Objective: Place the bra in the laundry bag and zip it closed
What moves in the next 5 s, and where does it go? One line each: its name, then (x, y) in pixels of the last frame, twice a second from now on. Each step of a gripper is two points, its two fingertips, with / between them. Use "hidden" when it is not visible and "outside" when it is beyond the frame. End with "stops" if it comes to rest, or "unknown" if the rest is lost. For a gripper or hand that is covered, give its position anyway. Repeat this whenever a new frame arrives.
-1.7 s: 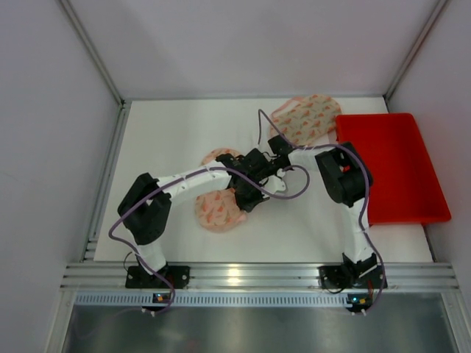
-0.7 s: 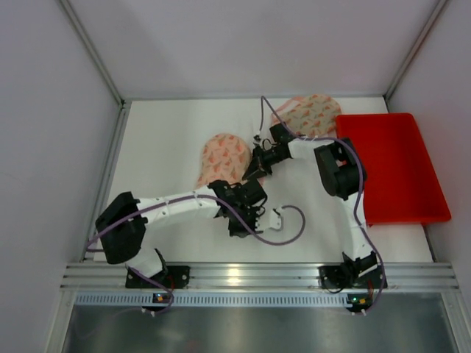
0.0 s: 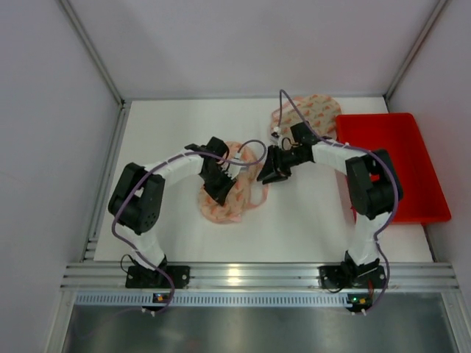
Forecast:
peach patterned laundry bag: (230, 183) (231, 171) stops
robot's left gripper: (221, 203)/(223, 204) (225, 191)/(226, 193) (225, 193)/(226, 193) (224, 192)/(225, 193) (224, 192)/(225, 193) (224, 192)/(225, 193) (223, 192)/(225, 193) (217, 192)/(220, 194) (217, 208)/(220, 208) stops
robot's right gripper: (257, 180)/(262, 183) (256, 196)/(259, 193) (247, 204)/(248, 200) (245, 210)/(247, 205) (241, 208)/(242, 204) (241, 210)/(242, 208) (242, 207)/(242, 207) (242, 208)/(242, 208) (247, 206)/(247, 206) (248, 206)/(249, 205) (239, 209)/(242, 204)

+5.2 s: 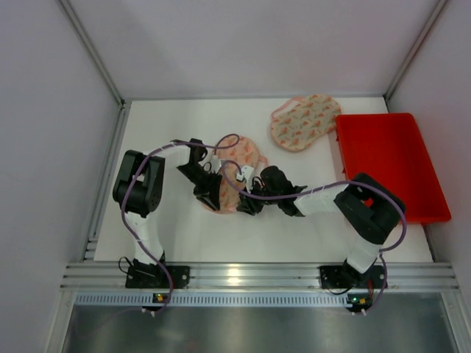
robot's right gripper: (237, 208)/(239, 203) (238, 206)/(238, 206) (246, 203)/(246, 202) (256, 185)/(270, 168) (249, 200)/(255, 201) (239, 191)/(245, 191) (235, 193)/(240, 194) (234, 200)/(237, 202) (235, 198)/(239, 201) (234, 196)/(236, 197) (239, 193)/(240, 194)

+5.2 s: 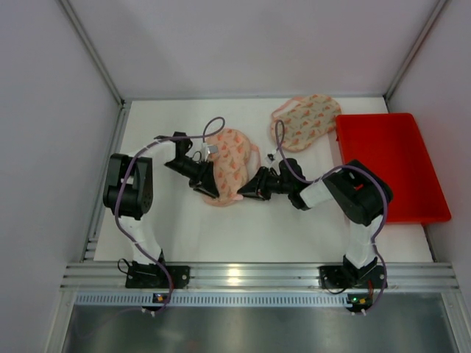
robot's left gripper: (217, 197)/(220, 196) (224, 206)/(226, 205) (223, 206)/(224, 205) (224, 204)/(225, 204) (220, 201)/(224, 200) (228, 188)/(230, 199) (231, 190)/(230, 200) (233, 191)/(232, 199) (230, 196)/(229, 204) (230, 193)/(229, 202) (229, 195)/(229, 195)
robot's right gripper: (238, 192)/(240, 193) (235, 193)/(236, 194) (242, 189)/(244, 191) (243, 184)/(245, 186) (246, 176)/(248, 177) (233, 188)/(235, 190) stops

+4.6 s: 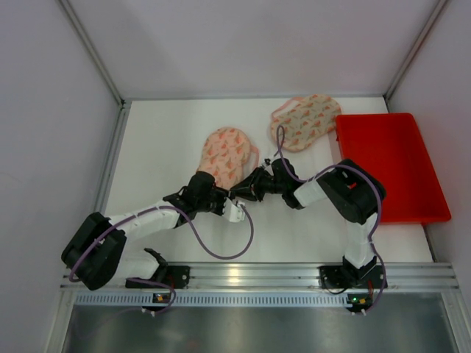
peach patterned laundry bag: (223, 165) (223, 165) (227, 163) (233, 160) (235, 160) (235, 160) (235, 160) (235, 160) (235, 162) stops
robot's left gripper: (230, 193)/(229, 201) (227, 195)/(227, 195) (222, 193)/(222, 193) (223, 189)/(224, 189) (222, 182)/(224, 195) (212, 185)/(216, 199) (214, 182)/(220, 197) (219, 185)/(224, 200) (225, 190)/(223, 207) (234, 201)/(226, 211) (236, 197)/(228, 204)
robot's right gripper: (231, 190)/(232, 193) (231, 190)/(232, 193) (230, 191)/(232, 194) (230, 192)/(232, 195) (231, 194)/(232, 196) (230, 195)/(232, 198) (226, 189)/(233, 201) (237, 187)/(249, 198) (241, 180)/(251, 189) (241, 180)/(242, 182) (238, 180)/(238, 180)

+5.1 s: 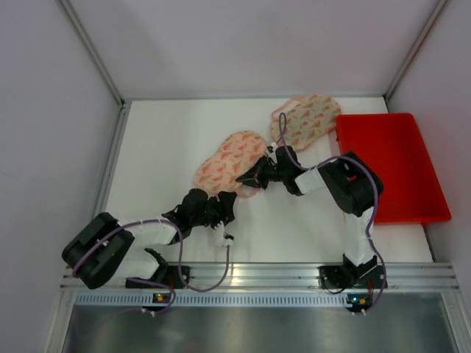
peach patterned laundry bag: (230, 164) (230, 165) (230, 165) (230, 165) (230, 165) (230, 165) (230, 165) (225, 169) (217, 173) (212, 169) (214, 163)
robot's left gripper: (237, 195)/(229, 202) (235, 194)/(229, 199) (234, 194)/(230, 199) (232, 197)/(230, 200) (233, 197)/(226, 204) (233, 196)/(227, 202) (233, 196)/(230, 199) (228, 203)/(228, 203) (218, 216)/(218, 216) (228, 203)/(228, 203) (235, 196)/(235, 196)
robot's right gripper: (237, 181)/(237, 181) (237, 184)/(237, 184) (237, 185)/(237, 185) (237, 185)/(237, 185) (237, 185)/(237, 185) (237, 186)/(237, 186) (237, 186)/(237, 186) (237, 186)/(237, 186) (232, 183)/(232, 183) (236, 165)/(244, 172) (231, 184)/(235, 188)

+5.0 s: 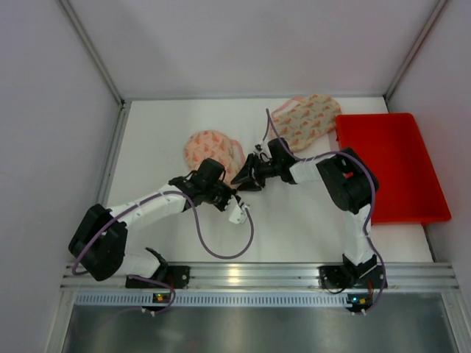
peach patterned laundry bag: (214, 163) (200, 168) (193, 179) (191, 183) (189, 187) (189, 189) (192, 191) (194, 191) (199, 185) (205, 175) (215, 156)
robot's left gripper: (235, 195)/(235, 195) (228, 204)/(228, 204) (235, 205)/(235, 205) (241, 197)/(241, 197) (231, 213)/(231, 213) (232, 216)/(232, 216) (242, 200)/(242, 200) (235, 202)/(235, 202) (230, 196)/(229, 209) (206, 182)/(214, 191) (213, 159)/(222, 165)
robot's right gripper: (231, 183)/(236, 189) (228, 183)/(228, 183) (227, 170)/(235, 178) (231, 183)/(235, 188) (229, 184)/(229, 184) (230, 176)/(239, 184) (236, 183)/(242, 189) (232, 183)/(232, 183) (239, 170)/(240, 170) (239, 152)/(253, 158) (266, 121)/(278, 126)

